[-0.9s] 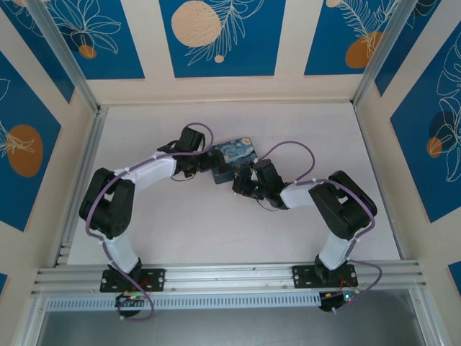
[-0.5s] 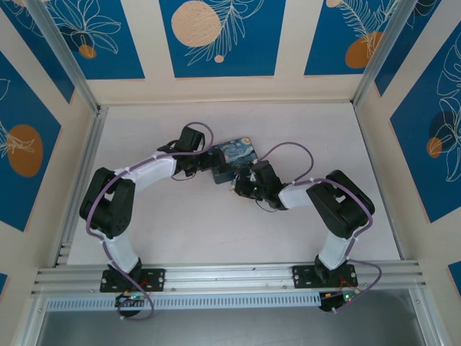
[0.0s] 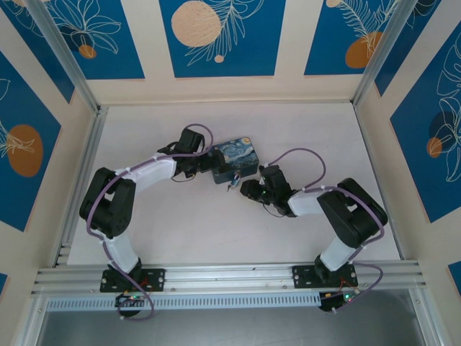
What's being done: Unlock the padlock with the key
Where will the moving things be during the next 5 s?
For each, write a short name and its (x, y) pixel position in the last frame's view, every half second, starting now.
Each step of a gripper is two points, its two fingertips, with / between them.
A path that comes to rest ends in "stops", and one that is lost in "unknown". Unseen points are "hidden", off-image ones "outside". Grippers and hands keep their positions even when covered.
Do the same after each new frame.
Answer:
small blue padlock: (236, 181) (235, 181) (235, 180) (234, 180) (236, 180) (240, 181) (243, 179) (247, 173) (249, 170) stops
small keys on ring: (230, 187) (230, 187) (229, 187) (228, 187) (231, 187) (234, 187) (237, 185) (242, 180) (244, 177) stops
robot's right gripper: (243, 187)/(248, 189) (237, 183)/(243, 185) (232, 180)/(237, 182) (233, 181)/(235, 182) (238, 182)/(239, 183) (243, 182)/(243, 183) (243, 182)/(243, 182) (249, 173)/(249, 173) (262, 171)/(262, 171) (255, 172)/(258, 175) (247, 176)/(250, 179)

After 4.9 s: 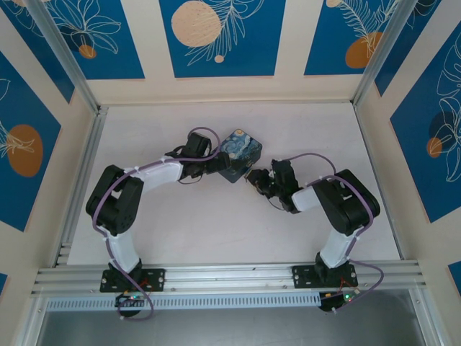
small blue padlock: (249, 169) (249, 169) (248, 168) (248, 167) (249, 162) (258, 158) (275, 183) (279, 193) stops
small keys on ring: (246, 177) (246, 177) (246, 177) (246, 176) (246, 173) hidden (270, 188) (275, 197) stops
robot's left gripper: (204, 170)/(225, 164) (204, 170)/(225, 164) (204, 170)/(225, 164) (204, 170)/(225, 163) (206, 169)/(226, 163) (206, 169)/(226, 162) (205, 174)/(226, 167) (199, 169)/(221, 162) (175, 160)/(200, 156) (132, 167)/(161, 166) (125, 174)/(151, 172)
robot's right gripper: (248, 175)/(251, 179) (246, 171)/(250, 175) (246, 169)/(249, 172) (248, 170)/(249, 171) (249, 165)/(250, 166) (259, 155)/(259, 155) (277, 184)/(277, 184) (278, 190)/(287, 202) (282, 161)/(299, 178) (308, 151)/(332, 163) (301, 162)/(326, 166)

